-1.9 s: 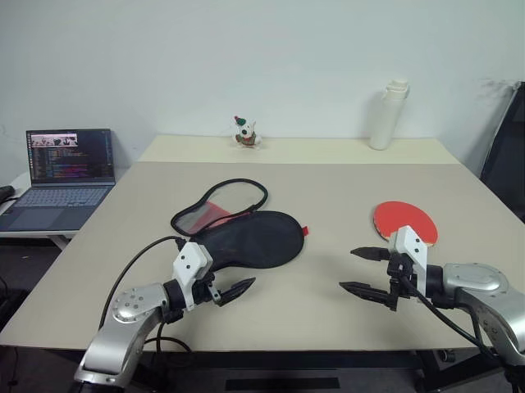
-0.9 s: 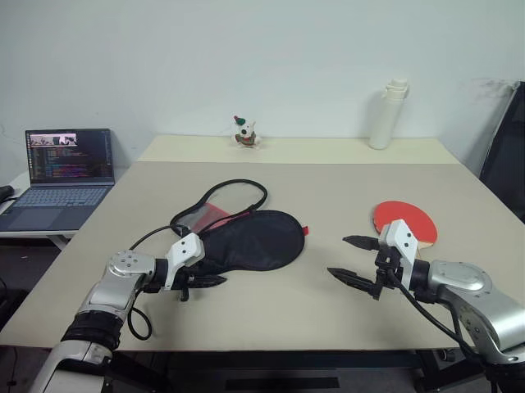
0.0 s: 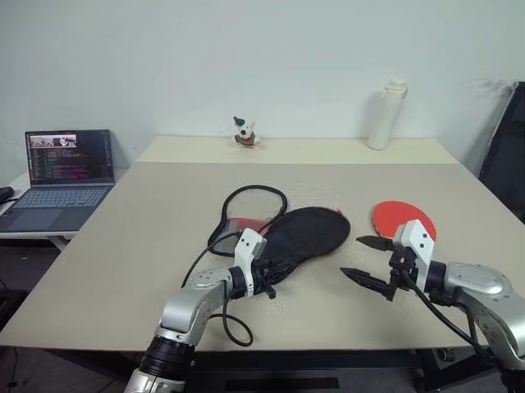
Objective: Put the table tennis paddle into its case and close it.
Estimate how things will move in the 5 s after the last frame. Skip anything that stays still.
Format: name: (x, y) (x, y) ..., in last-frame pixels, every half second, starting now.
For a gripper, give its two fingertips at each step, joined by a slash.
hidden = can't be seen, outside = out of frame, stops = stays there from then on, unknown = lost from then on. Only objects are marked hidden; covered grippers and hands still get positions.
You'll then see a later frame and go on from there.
red and black paddle case: (278, 232) (275, 234) (272, 234) (271, 233) (277, 235) (283, 243) (299, 237) stops
green ring zipper pull: hidden hidden hidden hidden (250, 228) (252, 229) (261, 226) stops
left gripper: (299, 265)/(296, 262) (264, 267)/(254, 247) (246, 263)/(232, 241) (250, 260)/(236, 238) (256, 263)/(241, 239) (258, 266)/(243, 243) (260, 270)/(246, 246) (262, 273)/(248, 248) (265, 277)/(251, 251) (264, 279)/(251, 254) (269, 272)/(257, 245)
right gripper: (340, 268)/(355, 238) (329, 263)/(350, 249) (307, 253)/(328, 250) (291, 253)/(300, 252) (305, 252)/(309, 250) (325, 260)/(328, 257) (349, 250)/(352, 247) (356, 237)/(366, 220) (356, 233)/(374, 216) (349, 250)/(373, 244) (353, 243)/(365, 239)

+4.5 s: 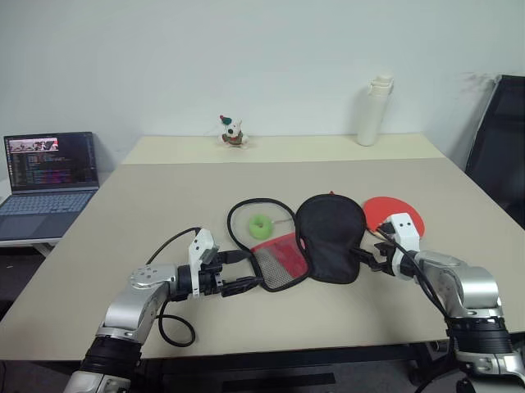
red table tennis paddle: (398, 229) (398, 229) (398, 229) (398, 229) (398, 229) (398, 229) (394, 225) (401, 186) (349, 202) (333, 214) (331, 222)
left gripper: (264, 279)/(251, 254) (269, 272)/(257, 245) (272, 266)/(262, 237) (273, 266)/(262, 237) (273, 269)/(263, 238) (276, 269)/(267, 237) (272, 273)/(262, 243) stops
right gripper: (349, 250)/(373, 244) (353, 243)/(365, 239) (360, 235)/(364, 233) (366, 226)/(385, 209) (381, 238)/(405, 216) (386, 248)/(407, 226) (389, 242)/(400, 223) (399, 211)/(411, 193) (355, 227)/(363, 207) (339, 238)/(346, 216) (336, 240)/(343, 216)

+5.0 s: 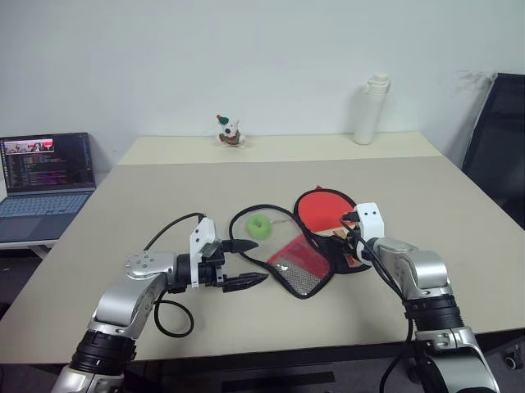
red and black paddle case: (303, 242) (303, 242) (304, 240) (305, 239) (311, 237) (331, 227) (338, 228) (340, 228) (335, 228) (329, 228) (318, 243)
red table tennis paddle: (331, 222) (331, 222) (331, 222) (331, 222) (335, 222) (339, 223) (336, 222) (338, 222) (332, 222) (326, 223) (317, 235)
left gripper: (269, 275)/(259, 245) (253, 271)/(240, 244) (251, 262)/(244, 248) (249, 254)/(247, 251) (264, 245)/(262, 242) (312, 215)/(310, 212) (332, 197)/(329, 194) (284, 220)/(283, 217) (273, 224)/(271, 222) (268, 238)/(267, 236) (254, 270)/(253, 268)
right gripper: (336, 240)/(343, 216) (326, 226)/(349, 211) (331, 238)/(353, 219) (336, 251)/(356, 228) (339, 252)/(359, 230) (351, 248)/(373, 226) (377, 235)/(401, 219) (362, 233)/(385, 226) (350, 233)/(363, 233) (343, 237)/(349, 237) (325, 256)/(330, 257)

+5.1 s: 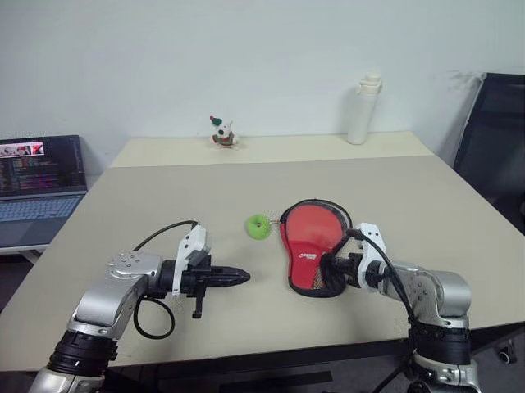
red and black paddle case: (316, 246) (314, 268) (322, 276) stops
red table tennis paddle: (315, 238) (313, 257) (319, 264) stops
green ring zipper pull: (258, 226) (261, 228) (266, 230) (266, 230) (266, 230) (267, 230) (268, 229) (269, 229) (270, 229) (271, 226) (282, 209)
left gripper: (250, 278)/(249, 275) (252, 305)/(250, 302) (251, 305)/(250, 303) (253, 303)/(251, 301) (254, 282)/(249, 277) (263, 255)/(250, 245) (271, 235)/(251, 222) (271, 236)/(255, 224) (269, 235)/(261, 228) (267, 231)/(263, 227) (279, 211)/(274, 207)
right gripper: (322, 261)/(326, 261) (322, 283)/(327, 284) (335, 290)/(340, 291) (331, 287)/(353, 287) (324, 279)/(351, 273) (309, 270)/(333, 260) (295, 263)/(319, 249) (290, 252)/(314, 237) (284, 250)/(307, 235) (290, 258)/(309, 244) (289, 267)/(309, 254)

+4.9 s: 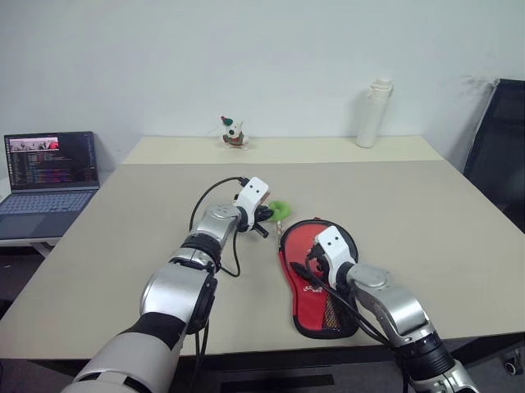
red and black paddle case: (320, 277) (321, 279) (326, 282) (325, 283) (324, 282) (323, 282) (323, 282) (319, 281) (313, 282) (308, 287) (307, 287)
red table tennis paddle: (318, 264) (320, 267) (326, 269) (324, 270) (323, 269) (322, 269) (322, 269) (318, 268) (311, 270) (306, 274) (306, 275)
green ring zipper pull: (278, 210) (298, 203) (328, 197) hidden (317, 213) (317, 213) (317, 213) (313, 213) (307, 214) (301, 217) (300, 218)
left gripper: (274, 213)/(270, 209) (297, 205)/(293, 201) (330, 202)/(326, 199) (327, 211)/(321, 205) (326, 202)/(313, 185) (296, 209)/(279, 191) (279, 226)/(260, 208) (273, 228)/(254, 210) (272, 233)/(253, 214) (274, 237)/(255, 217) (277, 240)/(260, 219)
right gripper: (290, 263)/(310, 250) (282, 282)/(305, 271) (272, 309)/(295, 301) (270, 309)/(293, 300) (274, 305)/(297, 288) (313, 243)/(336, 227) (328, 229)/(351, 222) (329, 230)/(342, 229) (327, 232)/(333, 232) (321, 235)/(327, 234) (316, 240)/(323, 236)

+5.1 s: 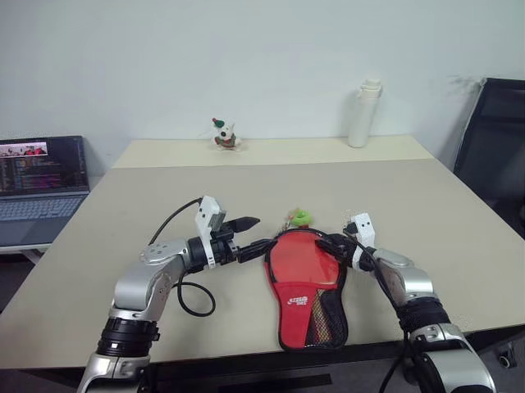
red and black paddle case: (308, 287) (317, 287) (314, 287) (316, 287) (316, 287) (320, 287) (323, 288) (330, 290) stops
red table tennis paddle: (306, 275) (314, 275) (312, 275) (313, 275) (313, 275) (318, 275) (322, 276) (328, 278) stops
green ring zipper pull: (300, 218) (308, 218) (306, 218) (307, 216) (304, 214) (319, 209) (354, 207) (383, 266) (393, 315) (383, 341) (373, 368)
left gripper: (278, 241)/(261, 219) (297, 255)/(282, 229) (305, 273)/(293, 246) (306, 274)/(293, 246) (307, 274)/(294, 246) (314, 272)/(300, 245) (321, 271)/(306, 245) (328, 270)/(312, 245) stops
right gripper: (315, 242)/(322, 237) (334, 200)/(358, 196) (313, 193)/(337, 190) (301, 217)/(322, 215) (302, 219)/(308, 217) (317, 214)/(322, 212) (354, 214)/(358, 211) (381, 275)/(386, 272) (395, 313)/(400, 309) (395, 311)/(402, 303) (396, 308)/(404, 296)

